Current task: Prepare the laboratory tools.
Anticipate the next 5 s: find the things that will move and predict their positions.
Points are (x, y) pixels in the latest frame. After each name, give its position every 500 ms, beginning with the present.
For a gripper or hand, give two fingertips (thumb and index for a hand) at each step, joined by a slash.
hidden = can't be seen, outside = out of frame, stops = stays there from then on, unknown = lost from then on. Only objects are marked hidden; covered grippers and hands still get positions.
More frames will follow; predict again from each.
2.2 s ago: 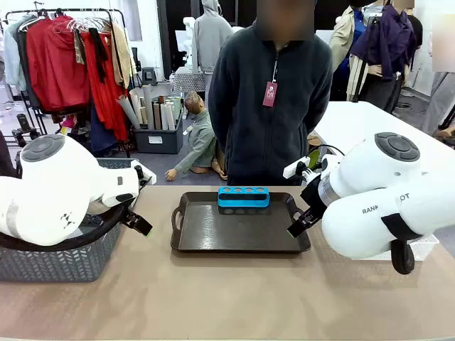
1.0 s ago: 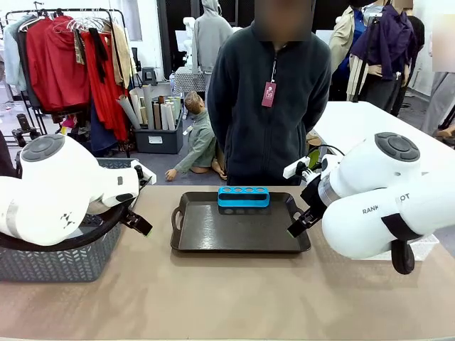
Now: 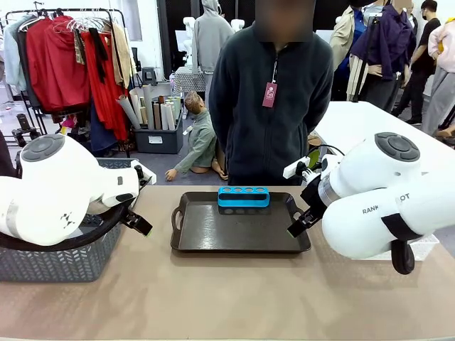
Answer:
hand on the left: outside outside outside outside outside (204, 183)/(200, 187) (202, 190)/(197, 195) (203, 192)/(198, 198) (203, 192)/(198, 198) (204, 191)/(199, 197) (208, 190)/(203, 196)
hand on the right: outside outside outside outside outside outside (283, 187)/(287, 193) (282, 191)/(286, 197) (282, 191)/(286, 197) (284, 190)/(288, 196) (297, 181)/(302, 186)
robot's left gripper: (147, 234)/(125, 220) (153, 242)/(132, 227) (157, 228)/(138, 214) (154, 195)/(137, 183) (148, 181)/(131, 171) (149, 182)/(132, 171) (154, 163)/(138, 153) (152, 132)/(141, 128) (140, 125)/(130, 118) (144, 123)/(134, 117) (143, 123)/(133, 117)
robot's right gripper: (306, 211)/(284, 227) (294, 215)/(271, 230) (297, 200)/(276, 213) (315, 171)/(297, 182) (339, 147)/(323, 156) (337, 147)/(321, 157) (328, 134)/(317, 143) (345, 99)/(339, 109) (366, 97)/(362, 105) (372, 100)/(369, 108) (372, 101)/(369, 110)

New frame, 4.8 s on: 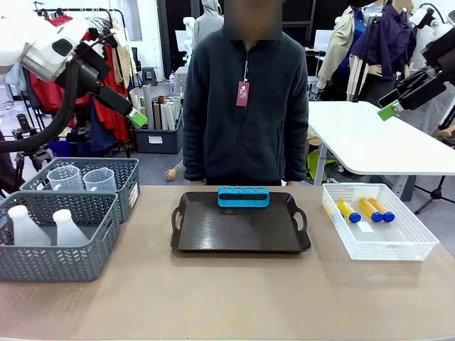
yellow test tube with blue cap: (348, 211) (348, 211) (348, 211) (327, 175) (305, 140) (276, 89) (249, 33) hidden hidden (244, 19) (246, 70)
hand on the left: (205, 191)/(200, 197) (213, 188)/(208, 195) (215, 187)/(210, 193) (214, 187)/(209, 194) (213, 188)/(208, 194) (210, 188)/(205, 195) (203, 190)/(198, 197) stops
hand on the right: (287, 190)/(291, 195) (314, 167)/(320, 172) (347, 206)/(360, 209) (329, 168)/(336, 168) (310, 130)/(311, 127) (277, 79)/(276, 71) (250, 20)/(249, 8) outside outside (248, 2)/(242, 0) (252, 59)/(247, 49)
robot's left gripper: (144, 124)/(134, 117) (143, 123)/(133, 117) (141, 126)/(131, 122) (104, 134)/(86, 125) (58, 164)/(36, 153) (49, 173)/(27, 163) (46, 185)/(24, 175) (28, 201)/(1, 194) (27, 216)/outside (32, 223)/(2, 217) (32, 221)/(7, 216)

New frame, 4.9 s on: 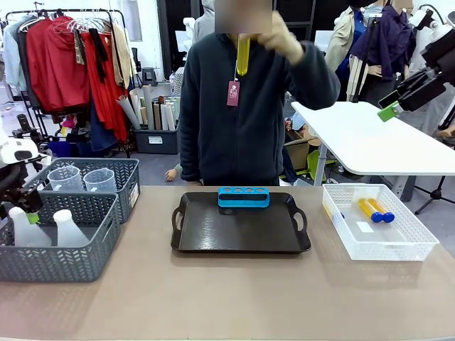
yellow test tube with blue cap: (243, 50) (258, 151) (262, 183) (261, 187) stops
yellow test tube with blue cap: (333, 212) (333, 212) (333, 212) (333, 212) (333, 212) (333, 212) (337, 211) (347, 199) (329, 152) (279, 79) (257, 40)
translucent white conical flask: (28, 232) (28, 232) (27, 229) (29, 190) (56, 153) (98, 129) (124, 125) (124, 125) (172, 151) (212, 170) (237, 176)
hand on the left: (202, 191)/(198, 198) (202, 191)/(198, 198) (202, 190)/(198, 196) (202, 189)/(198, 196) (204, 189)/(199, 195) (208, 188)/(203, 194) (210, 184)/(206, 191) (211, 185)/(206, 192) (208, 188)/(203, 194) stops
hand on the right: (250, 37)/(243, 26) (260, 146)/(261, 139) (261, 168)/(264, 175) (277, 164)/(285, 173) (300, 165)/(311, 173) (325, 182)/(337, 191) (337, 207)/(350, 217) (342, 192)/(356, 199) (326, 139)/(337, 144) (282, 72)/(283, 63) (257, 30)/(255, 22)
robot's left gripper: (32, 222)/(4, 217) (27, 219)/(13, 217) (25, 216)/(12, 213) (23, 175)/(9, 172) (47, 126)/(34, 123) (95, 108)/(86, 103) (120, 104)/(113, 99) (118, 104)/(111, 99) (167, 132)/(161, 126) (210, 153)/(207, 146) (238, 161)/(237, 153)

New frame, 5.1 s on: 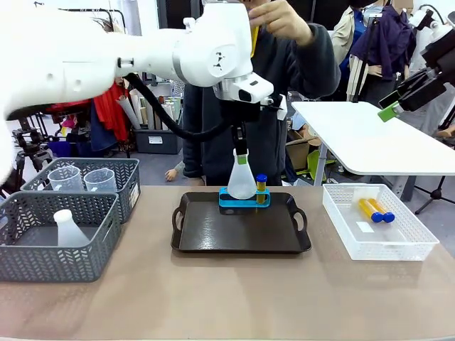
yellow test tube with blue cap: (253, 33) (249, 11) (246, 1) (245, 2) (243, 3) (242, 8) (240, 32) (237, 78) hidden hidden (250, 188)
translucent white conical flask: (242, 178) (250, 183) (254, 183) (260, 197) (265, 208) (265, 214) stops
hand on the right: (252, 22)/(250, 14) (252, 6)/(246, 3) outside outside outside outside (248, 21)/(242, 17) (242, 66)/(238, 61) (251, 119)/(248, 116) (256, 134)/(260, 135) (260, 149)/(271, 155)
robot's left gripper: (242, 163)/(241, 155) (251, 169)/(251, 161) (255, 170)/(255, 162) (265, 185)/(264, 176) (267, 198)/(267, 189) (267, 203)/(267, 195) (267, 205)/(267, 197) (267, 205)/(267, 192) (266, 198)/(265, 180) (253, 178)/(250, 159) (221, 151)/(214, 130)

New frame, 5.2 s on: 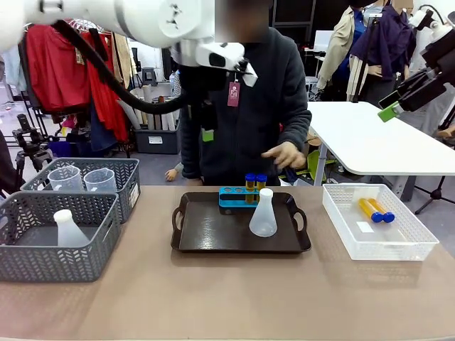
yellow test tube with blue cap: (370, 210) (370, 210) (370, 210) (363, 202) (312, 135) (252, 65) (240, 32) (234, 7) (234, 1) (235, 8) (240, 53)
hand on the left: (203, 188)/(198, 195) (205, 190)/(200, 197) (214, 187)/(209, 193) (219, 184)/(215, 190) (217, 186)/(213, 192) (208, 186)/(203, 193) (202, 190)/(198, 196) stops
hand on the right: (262, 155)/(276, 163) (312, 160)/(326, 166) (363, 202)/(378, 207) (356, 205)/(373, 205) (312, 118)/(317, 120) (255, 53)/(250, 44) (246, 25)/(244, 15) outside outside outside (245, 37)/(241, 28)
robot's left gripper: (205, 139)/(194, 118) (162, 133)/(143, 115) (162, 135)/(143, 117) (140, 142)/(117, 126) (110, 145)/(80, 137) (101, 156)/(71, 152) (106, 160)/(76, 158) (106, 171)/(76, 169) (101, 182)/(73, 180) (103, 193)/(75, 192) (105, 198)/(80, 197)

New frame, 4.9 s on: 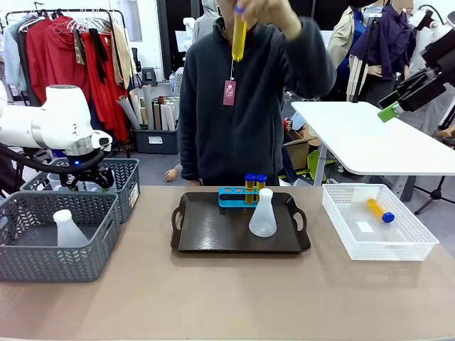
yellow test tube with blue cap: (240, 33) (242, 132) (238, 178) (238, 187) stops
yellow test tube with blue cap: (381, 211) (381, 211) (381, 211) (381, 211) (381, 211) (381, 211) (360, 192) (329, 151) (283, 76) (245, 16) hidden
clear plastic beaker: (101, 187) (101, 187) (98, 185) (95, 163) (100, 136) (107, 109) (110, 107) (122, 107) (150, 109) (173, 112) (175, 115)
hand on the left: (201, 190)/(197, 196) (203, 188)/(198, 194) (203, 185)/(199, 192) (203, 187)/(198, 194) (206, 186)/(202, 193) (211, 185)/(206, 191) (215, 184)/(210, 191) (217, 185)/(212, 191) (214, 187)/(209, 193) (211, 189)/(206, 195) (208, 190)/(204, 196)
hand on the right: (244, 16)/(240, 6) (248, 124)/(245, 117) (242, 165)/(238, 168) (255, 151)/(267, 160) (306, 174)/(325, 181) (368, 206)/(389, 210) (350, 188)/(369, 191) (324, 146)/(336, 147) (285, 67)/(285, 66) (253, 4)/(244, 1) outside
robot's left gripper: (105, 197)/(78, 196) (101, 200)/(86, 199) (95, 198)/(91, 198) (92, 179)/(87, 178) (94, 137)/(89, 137) (98, 118)/(94, 118) (99, 119)/(94, 118) (113, 110)/(108, 108) (149, 114)/(146, 112) (159, 121)/(156, 119) (161, 124)/(158, 122)

